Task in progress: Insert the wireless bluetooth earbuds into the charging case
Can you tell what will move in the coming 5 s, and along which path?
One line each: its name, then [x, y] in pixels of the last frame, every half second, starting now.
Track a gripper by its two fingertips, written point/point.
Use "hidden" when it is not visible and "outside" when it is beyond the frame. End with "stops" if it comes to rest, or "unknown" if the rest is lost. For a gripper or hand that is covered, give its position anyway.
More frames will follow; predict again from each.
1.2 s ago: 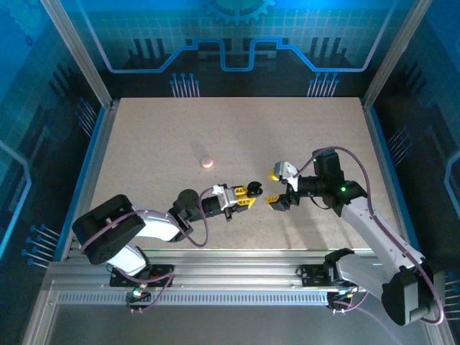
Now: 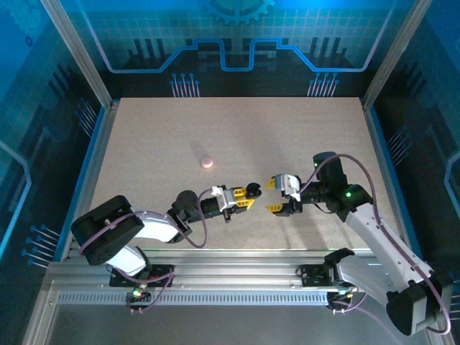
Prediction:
black earbud charging case: [253, 191] [253, 191] [253, 192] [253, 193] [253, 193] [253, 193] [253, 194] [253, 191] [252, 179] [247, 172] [239, 167]
robot's left gripper: [252, 194]/[253, 199] [252, 194]/[253, 199] [252, 194]/[253, 199] [252, 194]/[253, 198] [252, 194]/[253, 198] [252, 194]/[253, 198] [252, 195]/[253, 199] [245, 183]/[254, 204] [221, 173]/[240, 191] [190, 167]/[213, 173] [178, 175]/[201, 175]
robot's right gripper: [266, 206]/[266, 188] [263, 205]/[263, 187] [257, 205]/[256, 188] [261, 205]/[261, 188] [260, 202]/[260, 187] [258, 199]/[258, 188] [258, 196]/[258, 191] [259, 192]/[259, 187] [257, 182]/[257, 179] [252, 170]/[253, 168] [243, 166]/[245, 164]

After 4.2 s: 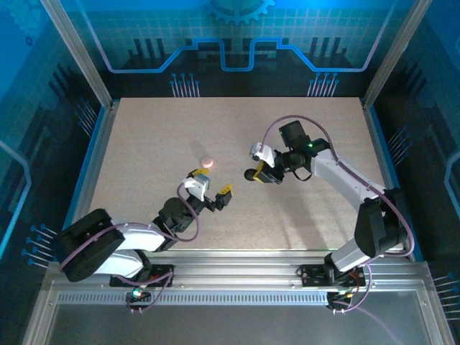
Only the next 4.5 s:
black earbud charging case: [251, 175] [243, 169] [235, 164] [229, 160] stops
robot's left gripper: [208, 171]/[229, 183] [181, 170]/[204, 172] [178, 176]/[201, 175] [176, 173]/[199, 171] [170, 169]/[192, 166] [145, 155]/[170, 148] [136, 165]/[162, 159] [143, 163]/[168, 160] stops
robot's right gripper: [256, 176]/[257, 173] [247, 167]/[248, 165] [239, 164]/[240, 162] [230, 162]/[232, 161] [226, 164]/[231, 161] [229, 158]/[235, 154] [262, 156]/[274, 152] [290, 165]/[312, 160] [295, 166]/[319, 161] [296, 163]/[320, 158]

